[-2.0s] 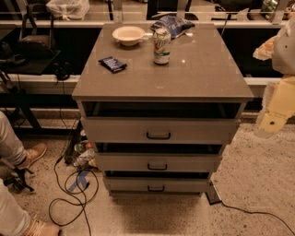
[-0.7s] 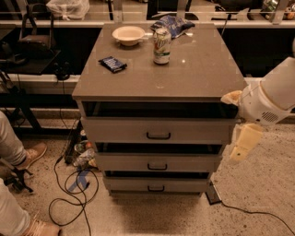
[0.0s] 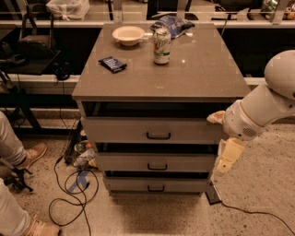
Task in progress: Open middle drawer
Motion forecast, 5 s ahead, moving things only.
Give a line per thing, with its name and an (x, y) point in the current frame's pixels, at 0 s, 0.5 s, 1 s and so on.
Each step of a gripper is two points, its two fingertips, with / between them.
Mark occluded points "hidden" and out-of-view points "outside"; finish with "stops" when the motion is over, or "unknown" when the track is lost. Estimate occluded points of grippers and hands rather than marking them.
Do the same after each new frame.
robot gripper: (207, 119)/(218, 174) (209, 126)/(221, 181) (206, 138)/(220, 189) (204, 146)/(215, 196) (203, 147)/(212, 198) (201, 153)/(206, 198) (197, 153)/(200, 196) (195, 151)/(197, 193) (192, 151)/(193, 190) (189, 153)/(190, 185) (189, 157)/(189, 176)

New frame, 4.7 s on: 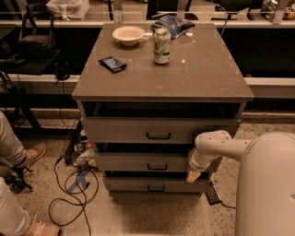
grey drawer with black handle: (158, 158) (158, 159) (158, 160) (158, 162) (158, 162) (158, 164) (158, 165) (158, 165) (158, 165) (158, 167) (158, 168)
robot gripper: (189, 154)/(189, 182) (189, 159)/(189, 173) (189, 161)/(189, 171) (189, 163)/(189, 172) (189, 164)/(189, 172) (190, 166)/(190, 176) (191, 167)/(190, 178) (191, 164)/(191, 183) (190, 157)/(194, 198) (191, 164)/(194, 194) (192, 171)/(193, 189)

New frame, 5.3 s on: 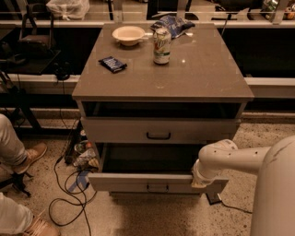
grey drawer with black handle: (158, 170) (158, 170) (158, 171) (158, 172) (158, 173) (158, 173) (158, 174) (158, 177) (158, 179) stops
robot gripper: (193, 175)/(193, 186) (194, 176)/(194, 187) (195, 177)/(195, 189) (196, 177)/(196, 193) (195, 174)/(198, 204) (192, 174)/(198, 214) (192, 179)/(195, 205) (193, 186)/(195, 206) (194, 192)/(195, 206) (195, 195)/(197, 209) (195, 195)/(197, 210)

